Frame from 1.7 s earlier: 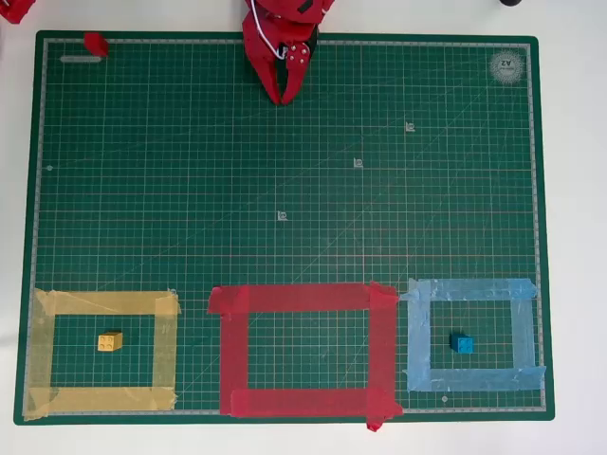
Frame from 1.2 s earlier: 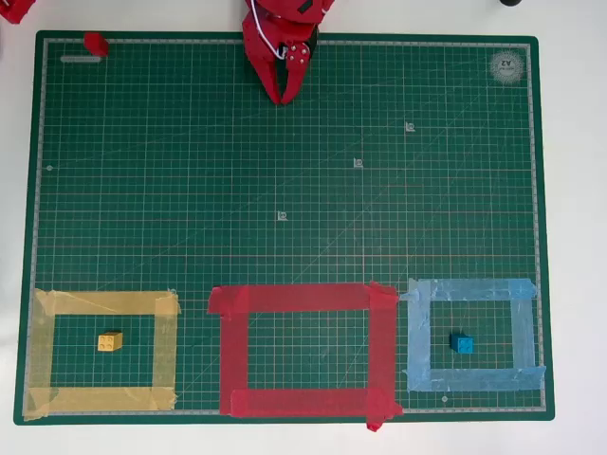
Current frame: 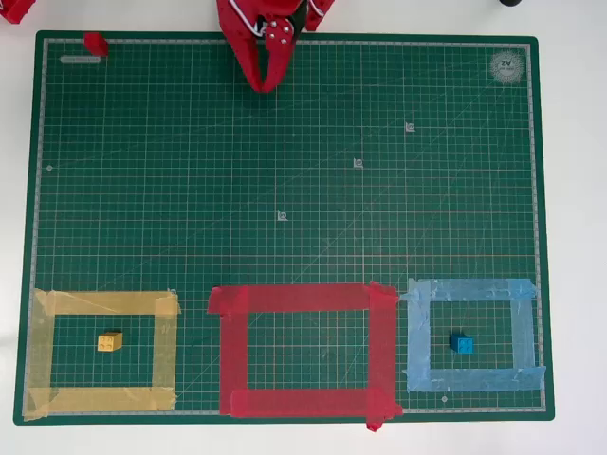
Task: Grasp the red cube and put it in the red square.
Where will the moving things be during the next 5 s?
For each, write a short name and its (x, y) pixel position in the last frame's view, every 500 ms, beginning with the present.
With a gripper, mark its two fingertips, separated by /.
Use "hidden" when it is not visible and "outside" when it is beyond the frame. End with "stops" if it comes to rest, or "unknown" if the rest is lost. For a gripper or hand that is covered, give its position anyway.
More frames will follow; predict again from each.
gripper: (263, 93)/(264, 93) (16, 22)/(17, 23) outside (74, 10)/(74, 13) (65, 23)/(65, 43) (83, 27)/(83, 59) (97, 26)/(97, 58) (101, 29)/(100, 61) (98, 34)/(97, 65) (93, 38)/(92, 68) (96, 46)/(97, 77)

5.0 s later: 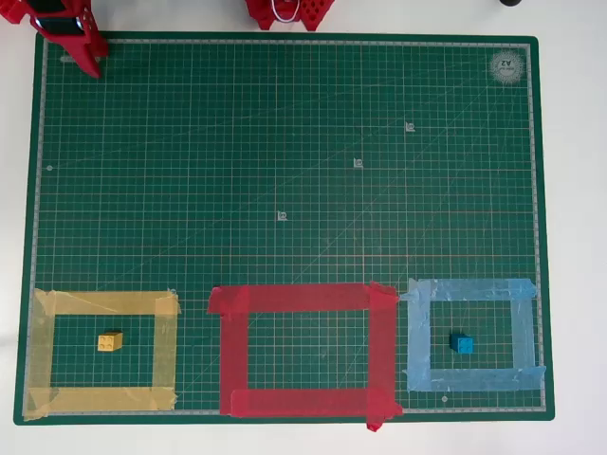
red cube: (96, 44) (96, 44) hidden hidden hidden (322, 329) (311, 329) (309, 325) (306, 325) stops
gripper: (96, 46)/(97, 77) (101, 50)/(102, 64) (82, 64)/(84, 74) (51, 230)/(58, 240) (291, 302)/(302, 306) (322, 324)/(333, 327) (308, 326)/(318, 330) (307, 323)/(317, 327) (305, 323)/(317, 327) stops

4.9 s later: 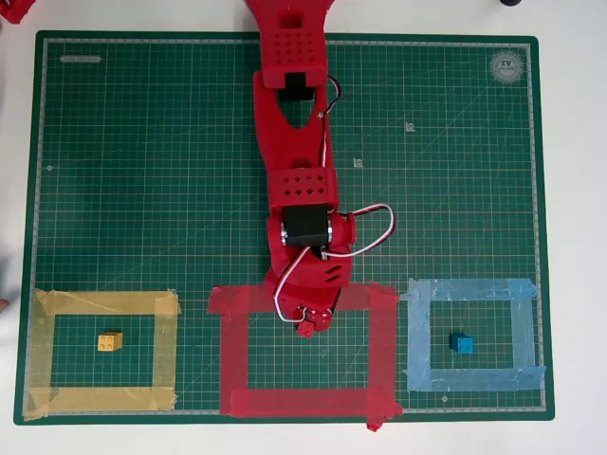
red cube: (305, 328) (304, 331) (302, 333) (302, 334) (302, 334) (302, 334) (298, 334) (295, 334) stops
gripper: (302, 323)/(315, 328) (295, 339)/(309, 343) (295, 339)/(309, 342) (295, 339)/(309, 342) (295, 338)/(311, 339) (294, 338)/(311, 338) (291, 337)/(307, 336) (290, 338)/(306, 335) (285, 328)/(301, 328) (286, 309)/(302, 309) (265, 191)/(268, 191)

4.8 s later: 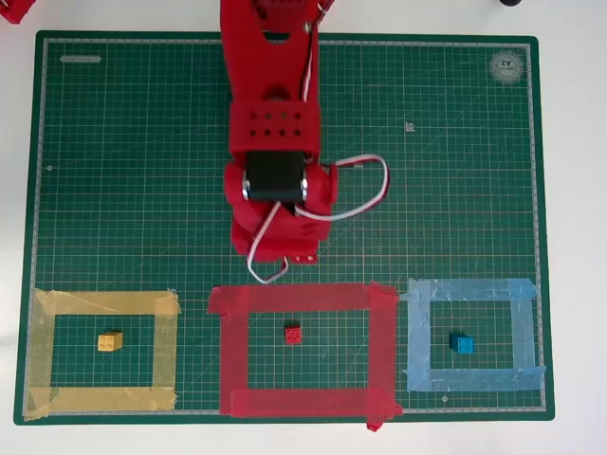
gripper: (279, 258)/(296, 259) (273, 137)/(274, 137) (278, 129)/(279, 129) (279, 118)/(280, 118) (279, 103)/(280, 103) stops

